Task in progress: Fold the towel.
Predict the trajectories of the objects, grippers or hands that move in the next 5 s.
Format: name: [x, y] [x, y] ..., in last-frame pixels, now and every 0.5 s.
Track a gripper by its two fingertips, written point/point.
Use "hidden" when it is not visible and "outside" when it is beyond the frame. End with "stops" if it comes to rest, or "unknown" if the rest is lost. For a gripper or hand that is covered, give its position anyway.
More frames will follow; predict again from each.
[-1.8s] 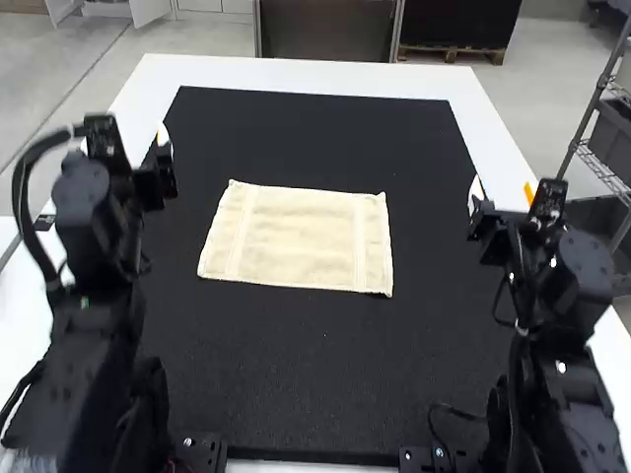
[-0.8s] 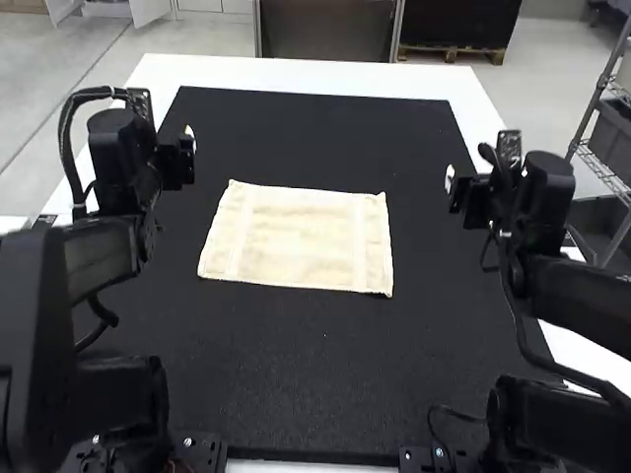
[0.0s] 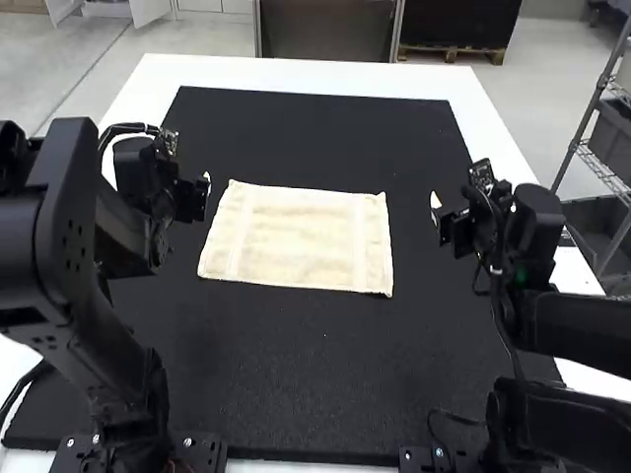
robot's left gripper: [163, 168]/[205, 176] [176, 164]/[215, 172] [185, 173]/[221, 180] [192, 178]/[225, 183] [200, 180]/[230, 183] [206, 185]/[234, 187] [206, 179]/[234, 181] [206, 180]/[234, 181] [212, 179]/[239, 181] stops
robot's right gripper: [436, 193]/[478, 170] [422, 169]/[459, 154] [401, 197]/[433, 188] [386, 193]/[416, 185] [382, 190]/[410, 184] [379, 179]/[407, 174] [377, 176]/[404, 171] [374, 178]/[400, 174] [373, 181]/[399, 177] stops

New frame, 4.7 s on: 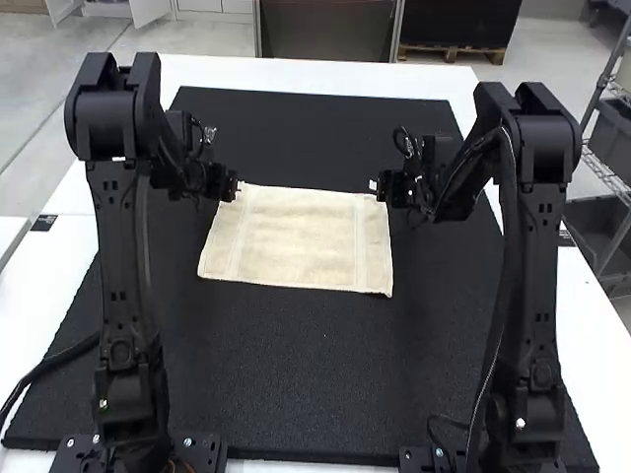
robot's left gripper: [214, 179]/[241, 181] [214, 180]/[241, 183] [214, 181]/[241, 184] [219, 180]/[244, 183] [222, 187]/[247, 190] [225, 186]/[244, 189] [228, 187]/[241, 189] [234, 190]/[234, 190] [234, 190]/[234, 190] [232, 183]/[232, 183] [231, 186]/[231, 186]
robot's right gripper: [371, 181]/[397, 177] [370, 193]/[395, 189] [364, 192]/[389, 188] [365, 192]/[388, 188] [365, 192]/[388, 188] [366, 192]/[387, 189] [369, 193]/[384, 191] [378, 194]/[378, 194] [377, 194]/[377, 194] [381, 179]/[381, 179] [382, 189]/[382, 189]

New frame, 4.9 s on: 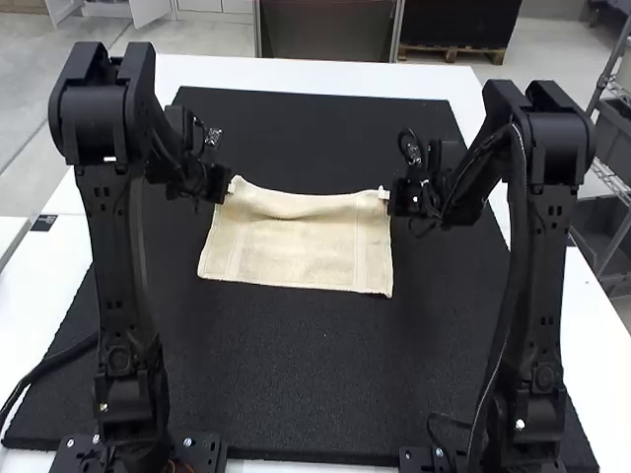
cream towel: [299, 238] [299, 238] [299, 239] [299, 242] [299, 246] [298, 250] [298, 255] [298, 259] stops
robot's left gripper: [232, 186]/[232, 186] [230, 189]/[230, 189] [222, 188]/[222, 188] [216, 202]/[216, 202] [216, 204]/[216, 204] [216, 208]/[216, 208] [216, 215]/[216, 215] [215, 227]/[215, 227] [215, 236]/[215, 236] [214, 241]/[214, 241] [206, 239]/[221, 244]
robot's right gripper: [381, 189]/[381, 189] [384, 183]/[384, 183] [385, 191]/[385, 191] [387, 202]/[387, 202] [389, 214]/[389, 214] [391, 220]/[391, 220] [391, 234]/[391, 234] [391, 243]/[391, 243] [391, 244]/[391, 244] [390, 253]/[390, 253] [385, 256]/[398, 250]

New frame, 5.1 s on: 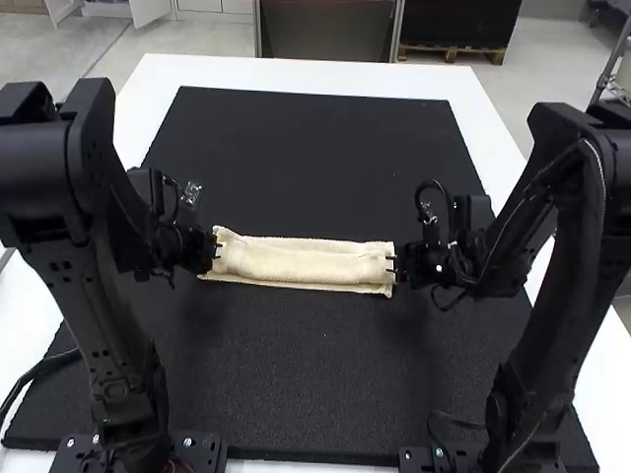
cream towel: [297, 263] [297, 263] [297, 263] [297, 263] [297, 263] [297, 263] [297, 262] [298, 258] [294, 255] [285, 254] [276, 253]
robot's left gripper: [203, 238]/[223, 244] [197, 234]/[229, 246] [197, 234]/[229, 245] [197, 233]/[230, 245] [193, 233]/[226, 244] [194, 233]/[226, 244] [194, 233]/[226, 244] [190, 236]/[223, 246] [165, 229]/[201, 237] [150, 230]/[188, 235] [140, 232]/[178, 234]
robot's right gripper: [382, 258]/[402, 248] [388, 254]/[414, 243] [389, 260]/[415, 250] [377, 258]/[403, 246] [373, 259]/[398, 247] [371, 258]/[385, 252] [378, 255]/[378, 255] [376, 240]/[376, 240] [363, 228]/[363, 228] [340, 224]/[340, 224] [318, 216]/[318, 216]

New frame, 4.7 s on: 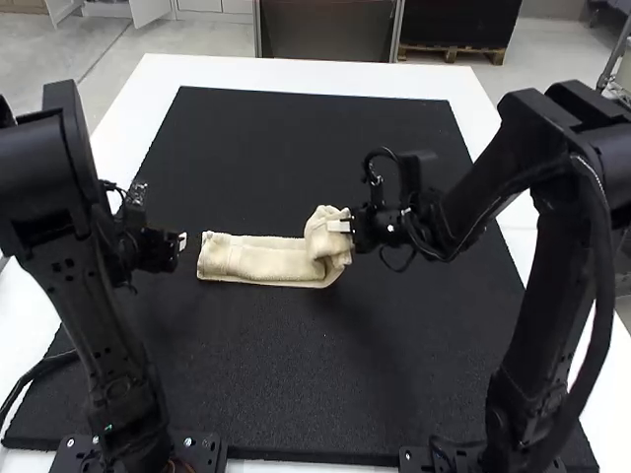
cream towel: [281, 253] [273, 252] [264, 252] [258, 251] [254, 251] [250, 251] [247, 254] [243, 259] stops
robot's left gripper: [145, 231]/[183, 235] [144, 232]/[180, 235] [151, 218]/[187, 222] [153, 223]/[189, 227] [151, 216]/[188, 220] [152, 218]/[189, 221] [151, 213]/[188, 217] [152, 215]/[189, 218] [152, 215]/[189, 218] [167, 217]/[203, 220] [198, 215]/[229, 223]
robot's right gripper: [331, 220]/[331, 220] [308, 219]/[308, 219] [287, 222]/[287, 221] [278, 216]/[278, 216] [264, 212]/[264, 212] [258, 218]/[258, 217] [252, 217]/[253, 216] [237, 213]/[247, 201] [234, 210]/[248, 195] [249, 221]/[263, 208] [283, 212]/[297, 203]

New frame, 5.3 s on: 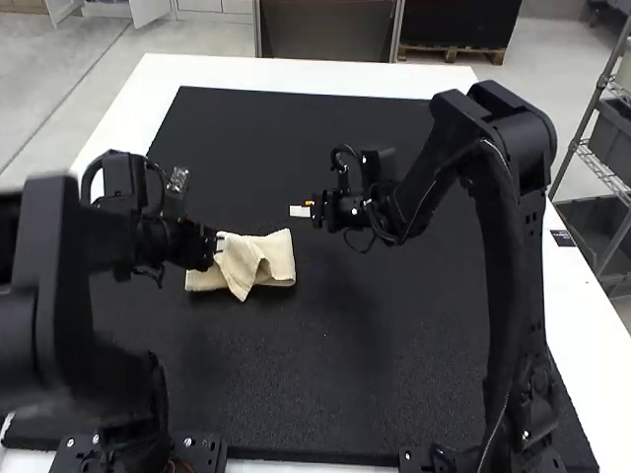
robot's left gripper: [195, 230]/[226, 236] [194, 241]/[224, 246] [193, 237]/[222, 244] [192, 259]/[219, 270] [191, 255]/[218, 268] [193, 265]/[219, 276] [191, 258]/[218, 270] [209, 256]/[233, 274] [208, 269]/[232, 286] [201, 265]/[226, 281] [200, 257]/[225, 275]
robot's right gripper: [293, 209]/[307, 200] [303, 206]/[318, 197] [304, 208]/[318, 199] [303, 206]/[318, 196] [307, 202]/[324, 192] [313, 205]/[329, 195] [313, 205]/[329, 194] [315, 202]/[332, 192] [321, 198]/[338, 188] stops

